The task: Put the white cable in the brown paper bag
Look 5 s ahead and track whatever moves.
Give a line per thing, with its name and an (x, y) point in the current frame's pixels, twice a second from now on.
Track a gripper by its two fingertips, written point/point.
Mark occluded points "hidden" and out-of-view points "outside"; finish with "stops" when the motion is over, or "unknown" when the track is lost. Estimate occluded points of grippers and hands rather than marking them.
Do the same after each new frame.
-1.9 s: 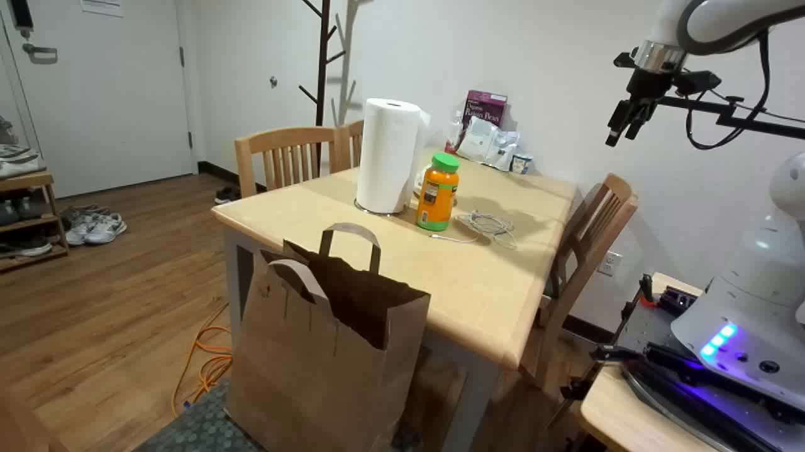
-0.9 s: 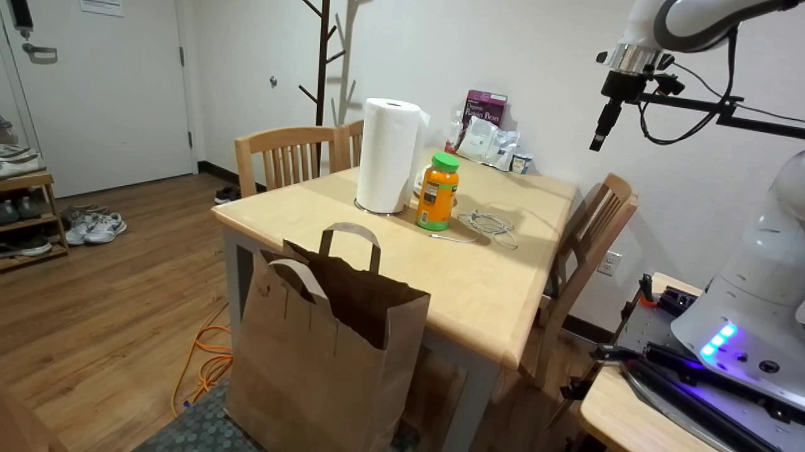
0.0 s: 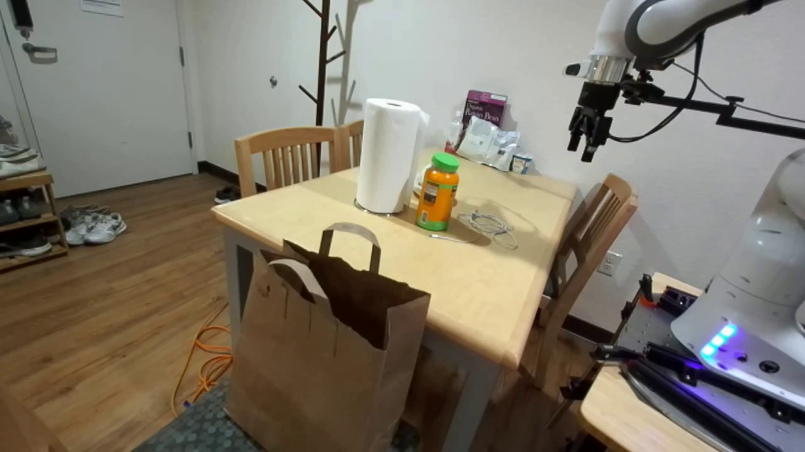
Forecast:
gripper: (573, 151)/(585, 161) (560, 164)/(580, 174) (546, 166)/(571, 176) (518, 181)/(547, 192) (515, 204)/(549, 212) (508, 202)/(538, 213) (504, 210)/(531, 223) (501, 216)/(526, 230) (498, 225)/(523, 239) (499, 229)/(515, 238) (502, 227)/(505, 229)

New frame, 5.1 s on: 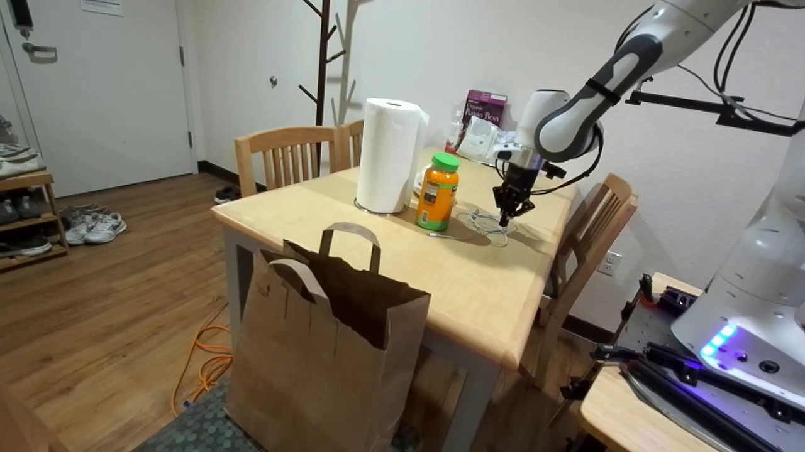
white cable: (482, 225) (482, 225) (483, 225) (482, 225) (482, 222) (482, 215) (483, 207) (483, 202) (484, 200) (485, 198) (456, 180)
gripper: (503, 225)/(503, 226) (498, 212)/(505, 217) (497, 206)/(514, 218) (499, 224)/(521, 238) (498, 228)/(512, 237) (499, 231)/(502, 233) (493, 208)/(495, 209) (495, 173)/(498, 175) (500, 159)/(503, 161) (495, 164)/(498, 165) (480, 148)/(483, 150)

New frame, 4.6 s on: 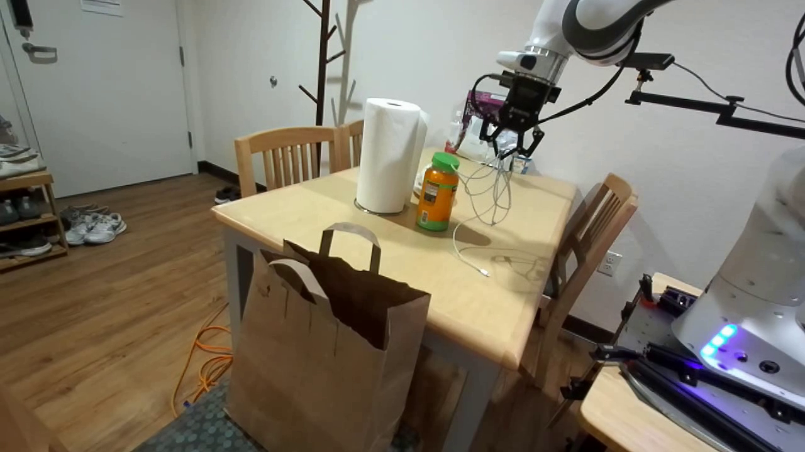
white cable: (485, 197) (449, 175) (413, 153) (410, 148) (386, 106) (368, 69) (345, 59) (314, 65) (296, 59) (292, 69) (299, 99)
gripper: (495, 164)/(499, 165) (471, 140)/(474, 141) (426, 119)/(429, 121) (422, 116)/(425, 118) (392, 64)/(395, 66) (370, 23)/(373, 25) (338, 6)/(341, 8) (314, 13)/(318, 15) (300, 7)/(303, 9) (292, 14)/(295, 17) (300, 56)/(303, 58)

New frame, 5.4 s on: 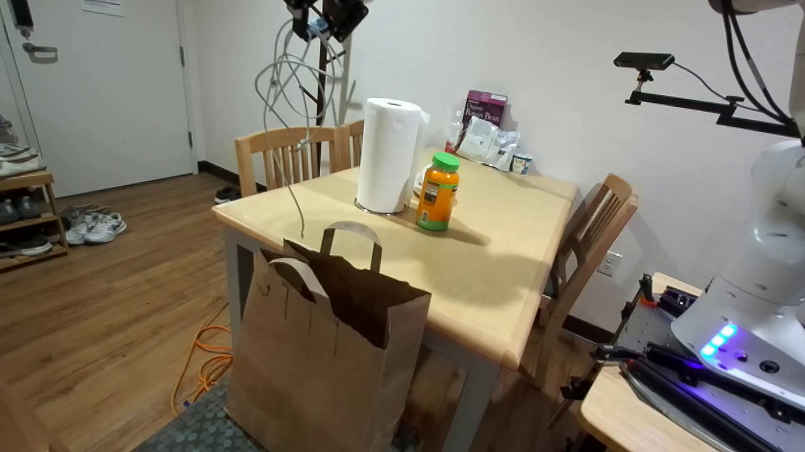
white cable: (296, 92) (287, 66) (327, 75) (336, 78) (344, 81) (347, 84) (333, 101) (319, 125) (315, 145) (331, 165) (360, 189)
gripper: (293, 42)/(297, 45) (285, 3)/(290, 6) (325, 25)/(329, 27) (349, 74)/(353, 75) (354, 51)/(358, 53) (353, 30)/(357, 33) (339, 51)/(344, 54) (323, 79)/(328, 81) (318, 97)/(323, 100) (331, 105)/(336, 108) (365, 142)/(369, 144)

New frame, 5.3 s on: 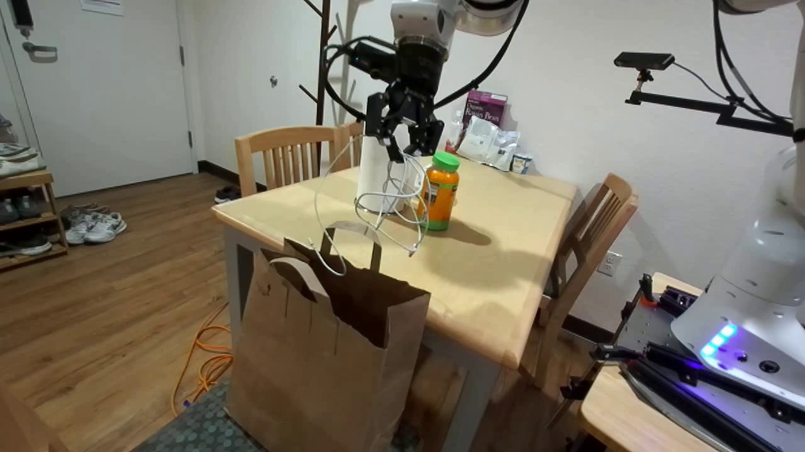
white cable: (380, 205) (379, 201) (378, 197) (367, 197) (371, 209) (363, 213) (358, 216) (357, 221) (366, 243) (360, 288) hidden
gripper: (394, 170)/(398, 171) (410, 186)/(413, 187) (395, 170)/(398, 171) (367, 155)/(368, 156) (382, 179)/(383, 179) (367, 188)/(368, 187) (346, 158)/(348, 157) (354, 179)/(356, 177) (367, 217)/(368, 215) (379, 248)/(382, 240) (370, 230)/(383, 210)

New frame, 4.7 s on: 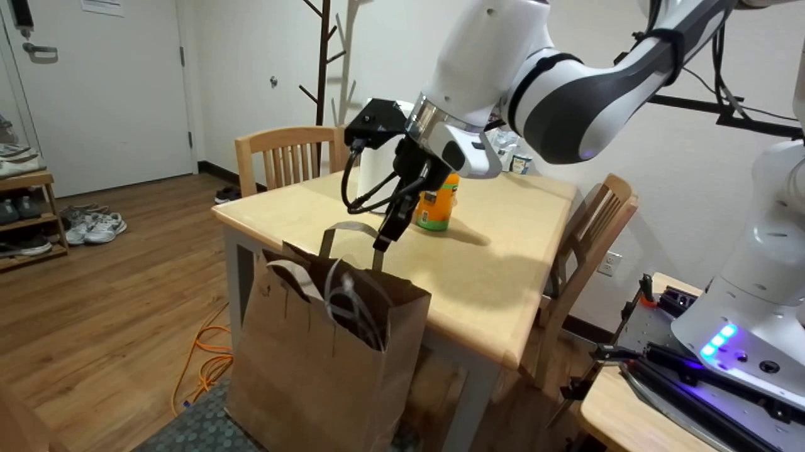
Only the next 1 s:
gripper: (379, 247)/(383, 234) (364, 207)/(384, 186) (380, 139)/(415, 125)

